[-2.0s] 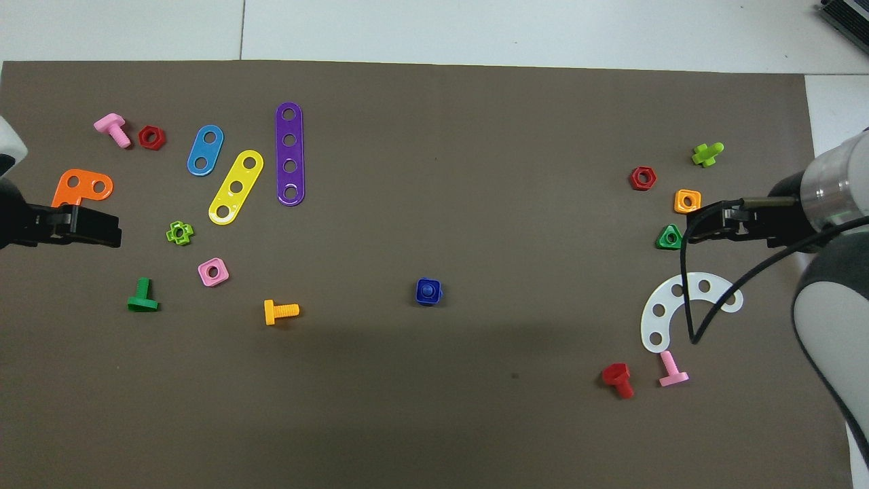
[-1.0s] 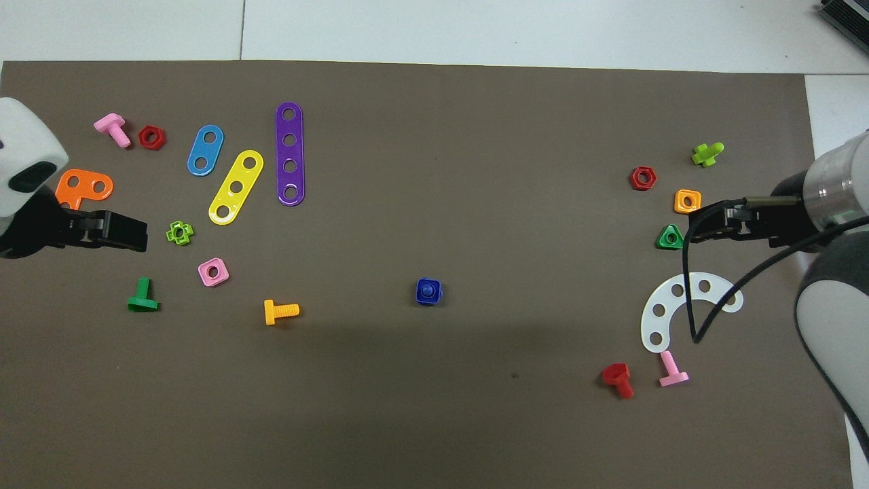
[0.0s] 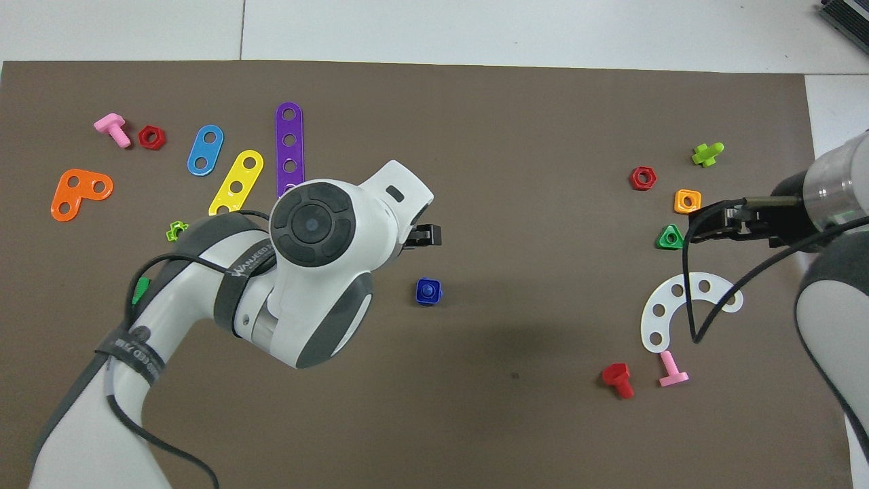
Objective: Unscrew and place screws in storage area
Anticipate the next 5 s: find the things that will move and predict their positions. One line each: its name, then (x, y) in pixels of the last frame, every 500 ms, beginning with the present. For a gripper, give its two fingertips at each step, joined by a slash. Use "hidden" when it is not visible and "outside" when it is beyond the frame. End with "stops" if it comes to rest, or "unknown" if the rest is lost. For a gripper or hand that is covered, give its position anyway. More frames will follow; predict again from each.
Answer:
blue square nut: (428, 291) (428, 291) hidden hidden hidden hidden hidden (301, 216) (277, 244) (275, 251) (274, 251)
robot's left gripper: (421, 239)/(367, 241) (455, 268)/(406, 267) (455, 283)/(410, 279) (448, 288)/(410, 285) (439, 287)/(416, 285) (440, 279)/(416, 277) (422, 244)/(397, 244) (321, 210)/(296, 210) (291, 238)/(267, 237) (289, 243)/(247, 243) (257, 224)/(207, 226)
robot's right gripper: (768, 240)/(695, 236) (768, 240)/(695, 236) (768, 240)/(695, 236) (768, 240)/(695, 236) (768, 240)/(695, 236) (768, 240)/(695, 236) (768, 240)/(695, 236) (762, 239)/(689, 235) (652, 244)/(585, 241) (555, 240)/(497, 235) (509, 246)/(457, 239)

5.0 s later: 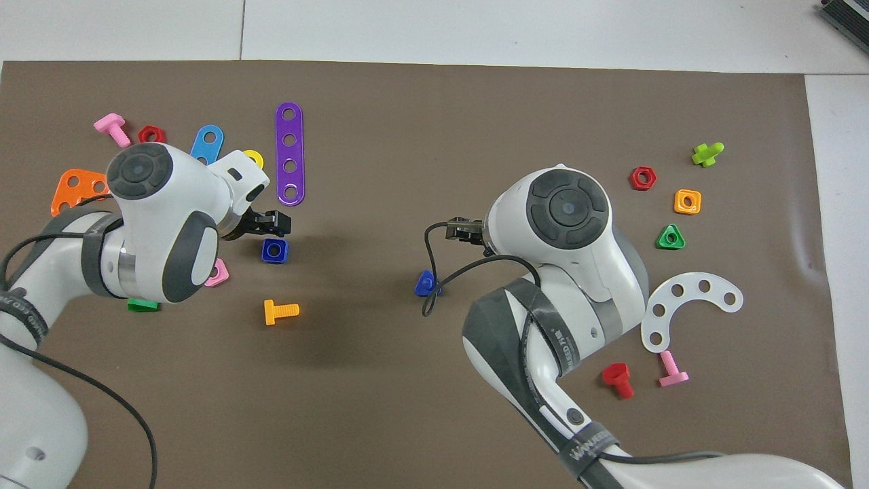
blue triangular-head screw: (428, 284) (428, 284) (428, 284) hidden hidden hidden hidden (577, 220) (591, 224) (599, 223) (599, 223)
robot's left gripper: (253, 223)/(203, 225) (188, 234)/(131, 239) (142, 245)/(75, 251) (114, 270)/(39, 277) (81, 285)/(7, 299) (114, 270)/(40, 277) (128, 267)/(54, 272) (129, 268)/(56, 272) (136, 269)/(65, 271) (102, 251)/(22, 254) (93, 211)/(11, 214)
robot's right gripper: (507, 247)/(455, 240) (492, 253)/(440, 246) (462, 267)/(415, 264) (446, 278)/(406, 280) (442, 280)/(416, 281) (439, 277)/(430, 278) (527, 226)/(517, 225) (589, 216)/(579, 215) (603, 221)/(594, 220) (622, 220)/(594, 216) (663, 208)/(610, 201)

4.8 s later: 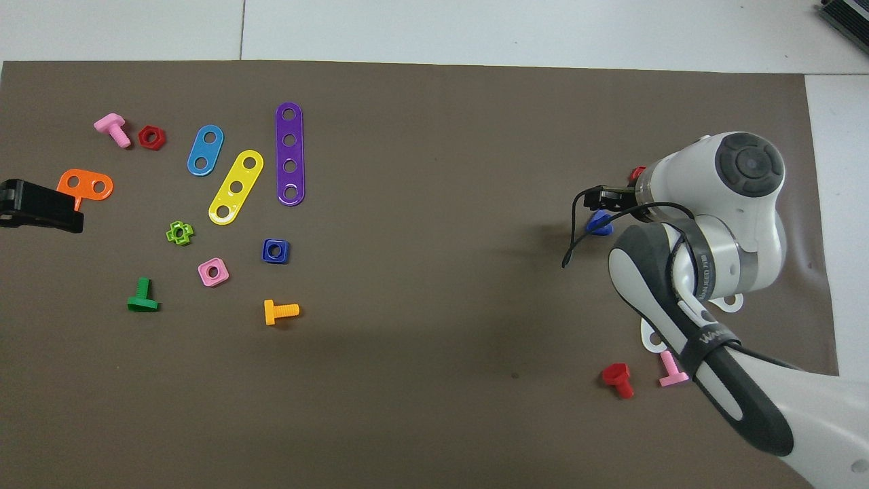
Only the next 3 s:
robot's left gripper: (78, 226)/outside (109, 217)/(31, 220) (102, 215)/(23, 218) (103, 196)/(25, 199) (105, 197)/(26, 199) (120, 208)/(44, 209) (127, 221)/(53, 221)
robot's right gripper: (641, 213)/(593, 207) (693, 209)/(633, 202) (765, 204)/(694, 198) (766, 225)/(695, 225) stops

